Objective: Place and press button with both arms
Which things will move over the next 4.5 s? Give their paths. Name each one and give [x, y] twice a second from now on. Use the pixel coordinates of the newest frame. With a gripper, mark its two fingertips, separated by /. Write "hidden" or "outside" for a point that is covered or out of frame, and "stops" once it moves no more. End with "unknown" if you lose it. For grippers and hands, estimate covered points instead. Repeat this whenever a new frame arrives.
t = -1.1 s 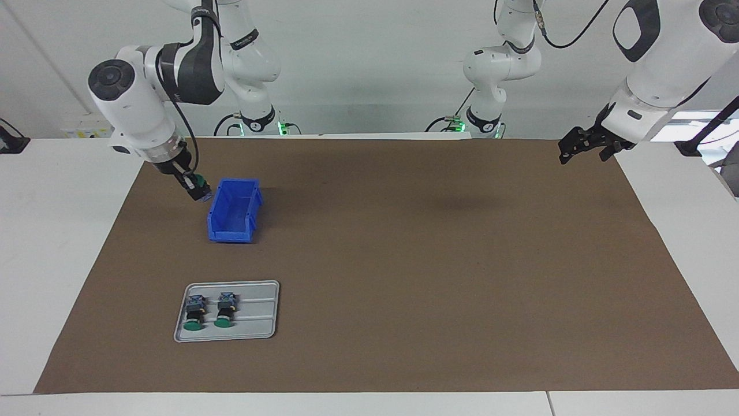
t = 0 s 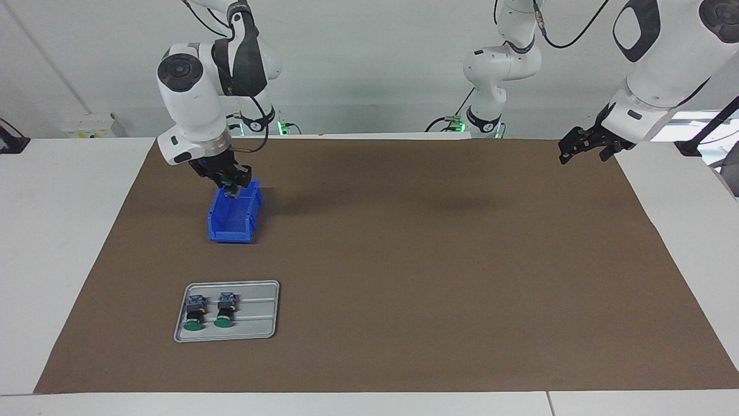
green push button: [233, 187] [231, 193] [230, 199] [221, 202] [226, 206] [230, 210] stops
robot's right gripper: [222, 186]/[236, 189] [222, 195]/[236, 196] [220, 198]/[233, 197] [215, 203]/[228, 203] [220, 206]/[233, 205] [223, 209]/[236, 208] [224, 209]/[241, 208] [221, 209]/[242, 207] [204, 193]/[235, 191] [192, 157]/[229, 160]

